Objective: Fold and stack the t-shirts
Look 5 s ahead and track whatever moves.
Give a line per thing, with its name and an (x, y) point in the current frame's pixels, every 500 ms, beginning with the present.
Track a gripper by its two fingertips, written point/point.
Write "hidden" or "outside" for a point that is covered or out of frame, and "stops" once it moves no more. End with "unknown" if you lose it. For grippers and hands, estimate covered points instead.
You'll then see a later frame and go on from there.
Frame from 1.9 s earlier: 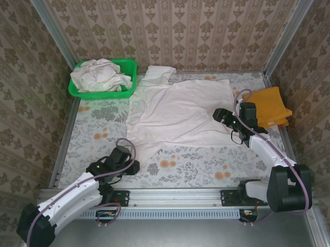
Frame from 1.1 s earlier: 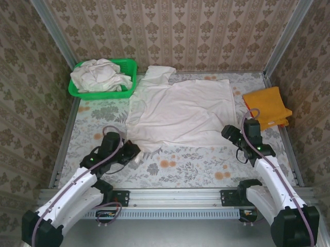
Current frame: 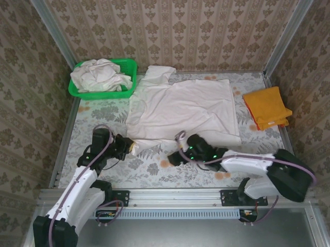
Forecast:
white t-shirt: (175, 112) (175, 112) (175, 112) (175, 115) (175, 117) stops
robot's left gripper: (134, 143)/(134, 142) (132, 140)/(132, 140) (130, 144)/(132, 135) (124, 155)/(130, 139) (125, 163)/(131, 151) (127, 163)/(132, 156) (130, 158)/(138, 153) (131, 160)/(138, 156) (132, 161)/(134, 160) stops
robot's right gripper: (169, 155)/(179, 147) (130, 163)/(136, 154) (142, 152)/(142, 152) (156, 154)/(156, 154) (157, 168)/(165, 154) (168, 151)/(180, 145) (168, 151)/(180, 146) (170, 151)/(181, 146) (171, 149)/(183, 144) (222, 135)/(233, 141) (236, 147)/(240, 151)

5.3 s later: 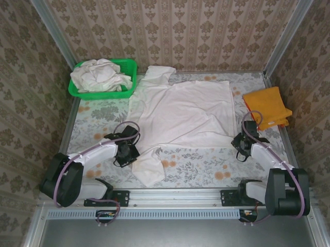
white t-shirt: (175, 119) (175, 119) (175, 117) (175, 114) (175, 110) (177, 106) (178, 104) stops
robot's left gripper: (133, 161)/(133, 161) (133, 161)/(133, 161) (135, 149)/(135, 149) (132, 140)/(132, 140) (135, 124)/(135, 124) (137, 110)/(137, 110) (139, 102)/(139, 102) (141, 99)/(141, 99) (144, 97)/(144, 97) (142, 97)/(142, 97) (137, 104)/(144, 93)
robot's right gripper: (236, 143)/(241, 147) (239, 146)/(239, 146) (243, 139)/(243, 139) (245, 132)/(246, 132) (245, 124)/(245, 125) (245, 115)/(245, 115) (244, 113)/(244, 113) (242, 112)/(243, 112) (242, 114)/(242, 114) (240, 112)/(240, 112) (233, 103)/(245, 110)

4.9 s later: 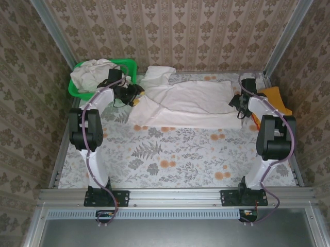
white t-shirt: (179, 102) (179, 106) (179, 110) (180, 114) (180, 115) (180, 115) (180, 115) (180, 115) (180, 115) (179, 118) (178, 122)
robot's left gripper: (139, 101)/(144, 94) (135, 113)/(144, 102) (135, 126)/(144, 116) (132, 139)/(144, 128) (115, 131)/(129, 122) (115, 135)/(130, 127) (115, 135)/(130, 127) (116, 135)/(130, 127) (122, 131)/(136, 124) (137, 124)/(146, 118) (143, 125)/(151, 118)
robot's right gripper: (235, 104)/(245, 111) (214, 108)/(225, 113) (214, 121)/(223, 127) (211, 123)/(222, 128) (160, 133)/(169, 135) (151, 135)/(155, 136) (155, 132)/(155, 132) (158, 125)/(158, 125) (157, 121)/(167, 123) (158, 120)/(165, 124) (167, 115)/(175, 117)

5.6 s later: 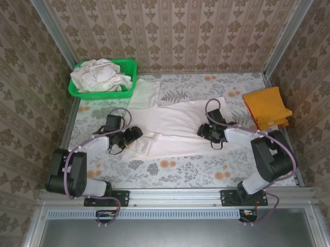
white t-shirt: (177, 126) (178, 129) (180, 131) (180, 133) (183, 132) (185, 132) (188, 132) stops
robot's left gripper: (131, 141)/(141, 134) (125, 140)/(138, 133) (126, 103)/(142, 103) (129, 105)/(144, 105) (128, 106)/(143, 107) (129, 103)/(144, 104) (140, 94)/(150, 99) (146, 97)/(154, 100) (146, 98)/(152, 100) (146, 100)/(151, 103) (149, 103)/(149, 103)
robot's right gripper: (201, 133)/(209, 136) (207, 138)/(216, 143) (202, 124)/(213, 127) (206, 125)/(215, 130) (208, 121)/(220, 125) (196, 121)/(208, 123) (201, 117)/(213, 121) (203, 113)/(214, 116) stops

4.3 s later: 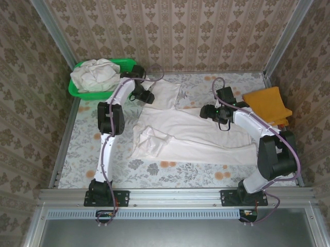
white t-shirt: (189, 133) (189, 133) (189, 133) (189, 133) (189, 133) (189, 133) (189, 132) (190, 132) (190, 133) (191, 137) (191, 139)
robot's left gripper: (145, 100)/(151, 102) (147, 102)/(150, 103) (149, 103)/(149, 103) (152, 102)/(152, 102) (152, 103)/(152, 103) (152, 103)/(152, 103) (152, 103)/(152, 103) (151, 91)/(151, 91) (147, 100)/(147, 100) (145, 103)/(145, 103) (143, 108)/(143, 109)
robot's right gripper: (203, 114)/(215, 118) (203, 114)/(215, 118) (214, 109)/(227, 114) (236, 104)/(244, 108) (240, 106)/(245, 109) (240, 107)/(244, 109) (242, 109)/(242, 109) (246, 103)/(246, 103) (250, 109)/(250, 109) (253, 117)/(253, 117) (255, 126)/(255, 126)

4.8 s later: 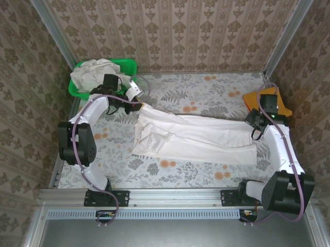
robot's left gripper: (143, 105)/(144, 106) (142, 112)/(142, 113) (140, 117)/(141, 117) (141, 122)/(141, 123) (140, 122)/(141, 122) (142, 128)/(142, 128) (139, 133)/(139, 134) (139, 133)/(140, 134) (132, 122)/(146, 132) (148, 128)/(162, 130) (133, 138)/(147, 135)
robot's right gripper: (255, 121)/(255, 121) (256, 130)/(256, 130) (255, 133)/(255, 133) (254, 136)/(254, 136) (256, 129)/(256, 129) (253, 140)/(253, 141) (252, 148)/(253, 148) (251, 149)/(256, 154) (237, 135)/(249, 143) (192, 135)/(200, 136) (189, 145)/(195, 145)

